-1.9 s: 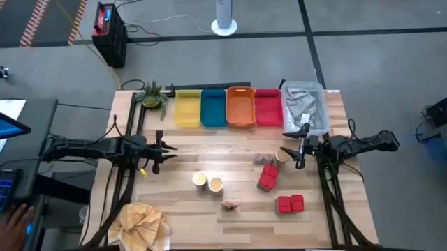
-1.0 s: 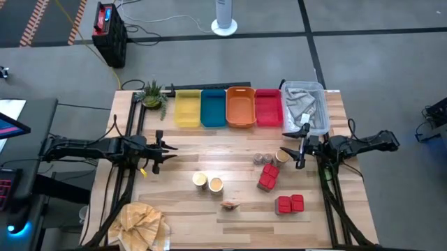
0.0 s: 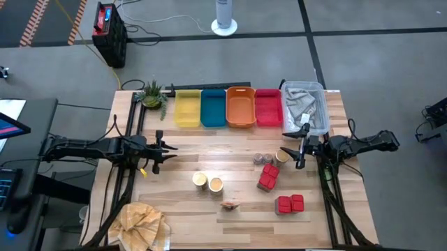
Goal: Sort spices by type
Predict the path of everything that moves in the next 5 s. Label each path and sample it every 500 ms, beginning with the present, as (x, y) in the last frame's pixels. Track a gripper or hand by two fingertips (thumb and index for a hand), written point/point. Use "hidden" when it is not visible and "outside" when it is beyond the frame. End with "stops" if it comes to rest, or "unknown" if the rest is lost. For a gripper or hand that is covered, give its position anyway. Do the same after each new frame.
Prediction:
robot's left gripper: (177, 151)/(177, 156) (177, 151)/(177, 156) (178, 148)/(178, 152) (179, 152)/(178, 157) (180, 149)/(180, 154) (180, 149)/(180, 153) (180, 141)/(180, 145) (189, 152)/(188, 159) (199, 151)/(199, 161) (201, 142)/(201, 153) (193, 137)/(194, 148)
robot's right gripper: (280, 148)/(282, 134) (280, 148)/(282, 134) (280, 147)/(283, 134) (282, 146)/(283, 134) (289, 143)/(289, 129) (276, 153)/(277, 138) (262, 158)/(264, 143) (256, 159)/(257, 145) (258, 167)/(258, 149) (258, 165)/(258, 152) (256, 159)/(256, 151)

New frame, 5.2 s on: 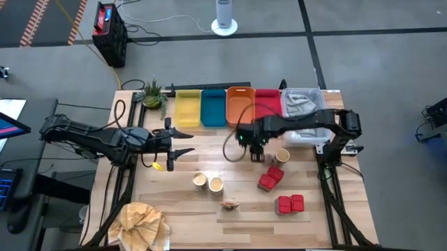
hand on the right: outside outside outside (293, 246)/(293, 227) (293, 241)/(293, 220) (296, 240)/(295, 219) (298, 238)/(298, 217) (295, 237)/(297, 217) outside outside outside
robot's left gripper: (194, 137)/(195, 148) (193, 139)/(194, 149) (193, 136)/(194, 147) (193, 134)/(194, 144) (192, 132)/(194, 142) (192, 133)/(194, 143) (192, 133)/(194, 143) (192, 133)/(194, 143) (192, 133)/(194, 143) (192, 133)/(194, 143) (192, 127)/(196, 136)
robot's right gripper: (253, 146)/(254, 137) (262, 110)/(264, 101) (262, 103)/(262, 95) (264, 105)/(264, 97) (262, 103)/(263, 93) (266, 101)/(266, 92) (267, 100)/(268, 90) (269, 104)/(269, 95) (269, 108)/(268, 100) (262, 103)/(262, 95) (244, 118)/(245, 109)

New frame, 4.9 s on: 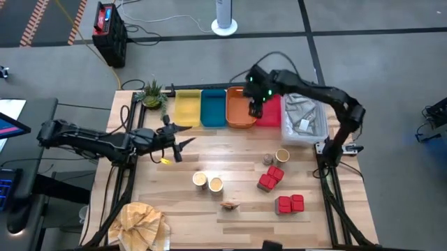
robot's left gripper: (192, 128)/(195, 137) (205, 131)/(207, 140) (200, 133)/(203, 142) (199, 136)/(201, 145) (197, 137)/(199, 146) (196, 139)/(198, 148) (196, 142)/(198, 152) stops
robot's right gripper: (246, 111)/(249, 103) (239, 146)/(239, 137) (239, 155)/(238, 146) (244, 152)/(243, 140) (242, 148)/(243, 137) (238, 147)/(242, 137) (234, 146)/(239, 136) (236, 146)/(241, 136) (238, 144)/(240, 139) (241, 156)/(243, 145) (236, 149)/(238, 134)

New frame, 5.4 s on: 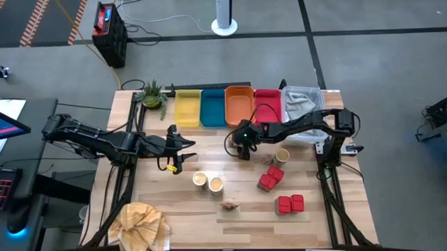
robot's right gripper: (233, 147)/(234, 137) (234, 147)/(234, 139) (236, 147)/(236, 140) (236, 155)/(237, 143) (235, 155)/(235, 146) (241, 149)/(241, 141) (263, 126)/(260, 118) (272, 139)/(269, 131) (272, 142)/(268, 135) (266, 145)/(261, 136) (265, 147)/(261, 136)

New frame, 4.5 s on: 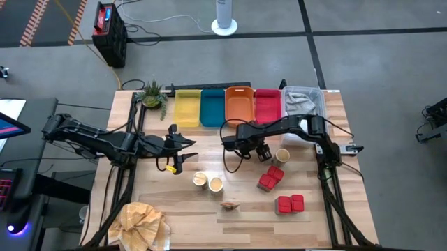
robot's right gripper: (266, 145)/(261, 136) (265, 147)/(261, 136) (259, 148)/(258, 137) (260, 151)/(258, 139) (259, 152)/(256, 138) (259, 147)/(258, 139) (260, 123)/(259, 115) (263, 107)/(264, 99) (265, 104)/(266, 97) (265, 106)/(266, 97) (266, 102)/(267, 92)

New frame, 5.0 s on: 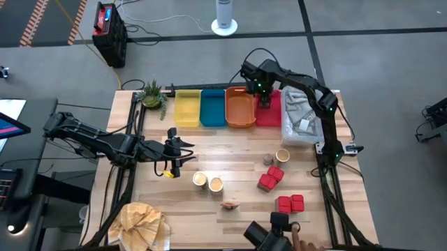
hand on the right: (291, 245)/(295, 225) outside outside outside outside outside outside outside (288, 250)/(293, 243) (289, 250)/(293, 240) (292, 250)/(295, 238)
robot's right gripper: (266, 102)/(267, 92) (258, 136)/(258, 126) (259, 157)/(261, 146) (261, 162)/(264, 146) (262, 165)/(266, 150) (265, 166)/(268, 154) (261, 162)/(262, 153) (257, 121)/(259, 113) (264, 113)/(265, 105) (264, 116)/(265, 106) (264, 113)/(266, 102)

